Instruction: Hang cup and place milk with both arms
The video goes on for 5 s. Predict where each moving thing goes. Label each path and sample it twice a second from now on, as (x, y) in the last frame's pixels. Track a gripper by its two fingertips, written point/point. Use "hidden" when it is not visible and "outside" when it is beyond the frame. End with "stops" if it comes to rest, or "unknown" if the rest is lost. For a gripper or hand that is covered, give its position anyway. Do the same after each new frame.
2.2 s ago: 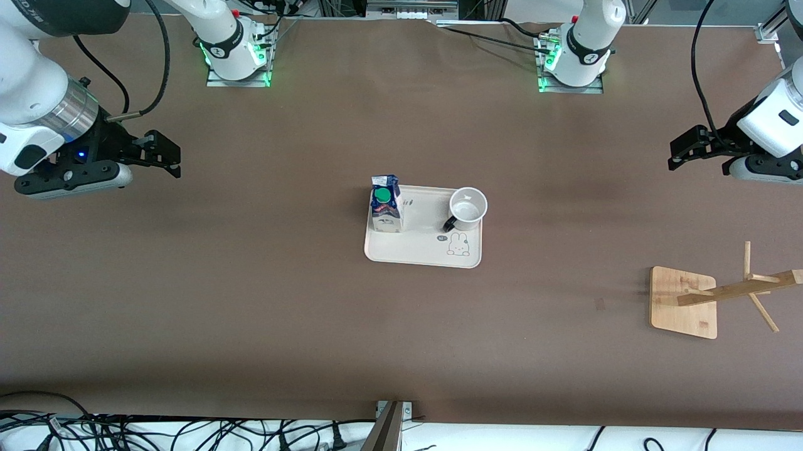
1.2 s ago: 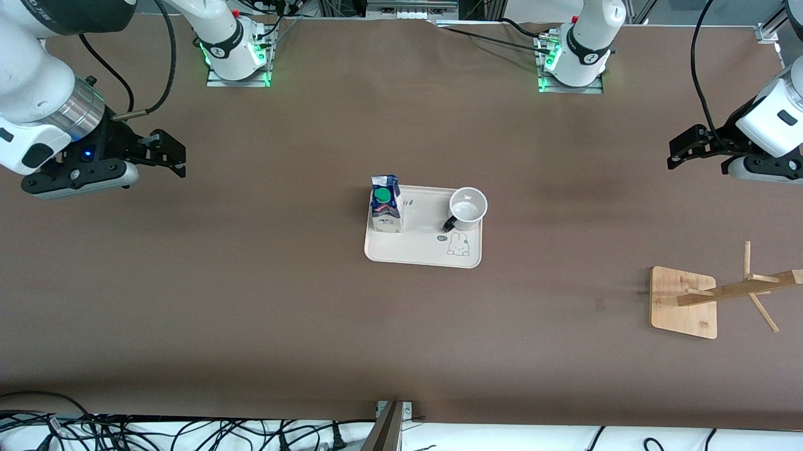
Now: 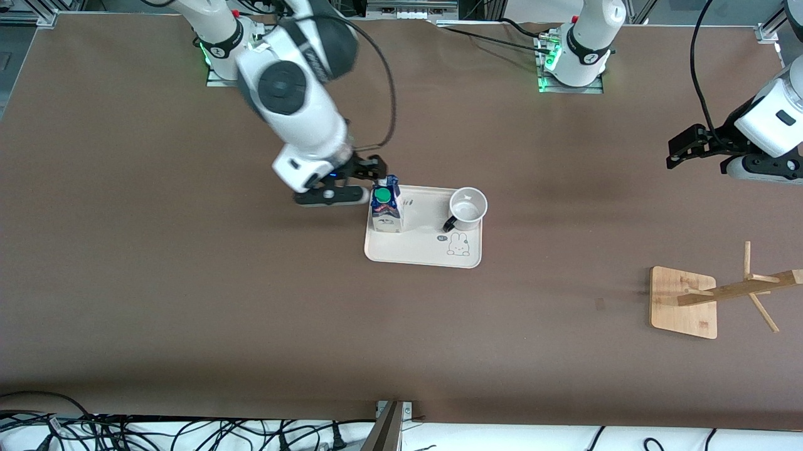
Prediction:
blue and white milk carton: (385, 204) (385, 204) (383, 206) (366, 212) (299, 227) (232, 233) (217, 224) stops
robot's left gripper: (670, 164)/(719, 169) (667, 164)/(717, 169) (667, 163)/(716, 169) (666, 163)/(716, 169) (658, 154)/(706, 160) (597, 148)/(640, 167) (507, 154)/(528, 188) (475, 165)/(489, 197) (465, 165)/(477, 196) (462, 175)/(471, 195) (461, 186)/(462, 188)
robot's right gripper: (334, 184)/(374, 181) (359, 196)/(396, 195) (367, 195)/(393, 196) (367, 199)/(380, 199) (280, 219)/(294, 216) (210, 226)/(223, 223) (201, 219)/(222, 216) (180, 221)/(219, 213) (134, 193)/(182, 182) (124, 189)/(174, 181) (123, 187)/(174, 181)

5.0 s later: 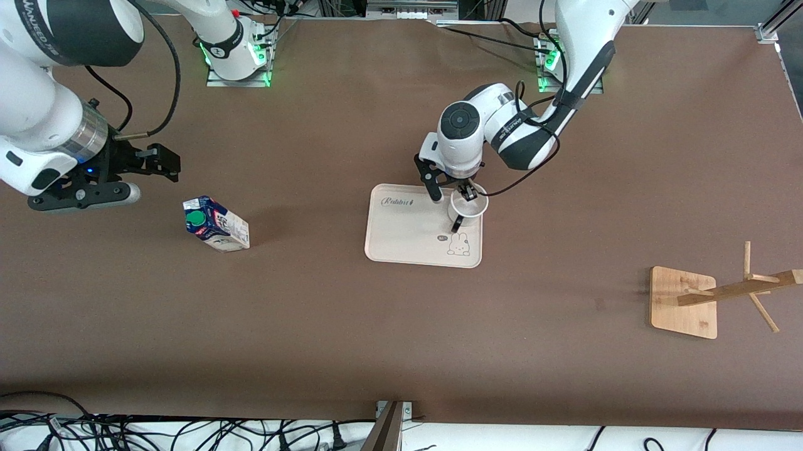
white smiley mug: (468, 205) (485, 200) (551, 215) (621, 232) (690, 248) (711, 251) (729, 253) (738, 253) (743, 253) (739, 273) (735, 285)
robot's left gripper: (460, 187)/(461, 189) (472, 181)/(474, 183) (531, 187)/(534, 188) (642, 220)/(645, 221) (676, 225)/(679, 226) (696, 228)/(699, 229) (714, 228)/(717, 230) (719, 228)/(722, 230) (730, 228)/(733, 230) (721, 223)/(742, 234) (699, 212)/(743, 234)
robot's right gripper: (122, 185)/(174, 178) (120, 176)/(170, 169) (121, 173)/(171, 165) (105, 175)/(156, 169) (97, 177)/(149, 172) stops

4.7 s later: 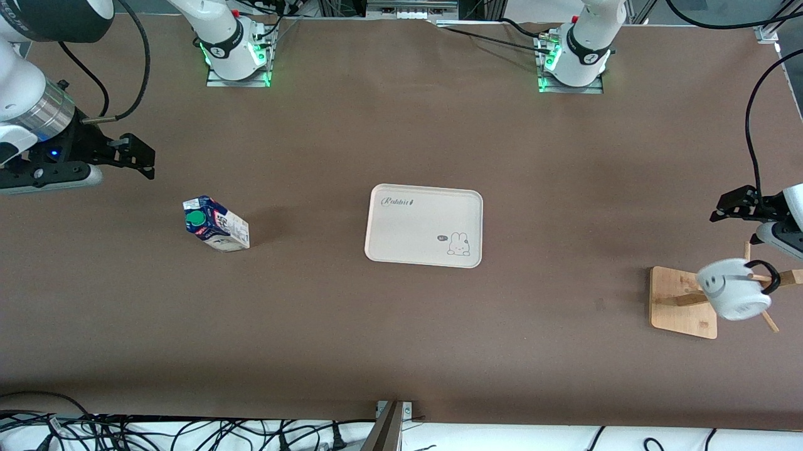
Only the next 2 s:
robot's left gripper: (714, 218)/(750, 238) (688, 202)/(733, 218) (678, 189)/(725, 195) (678, 193)/(728, 192) (682, 170)/(732, 171)

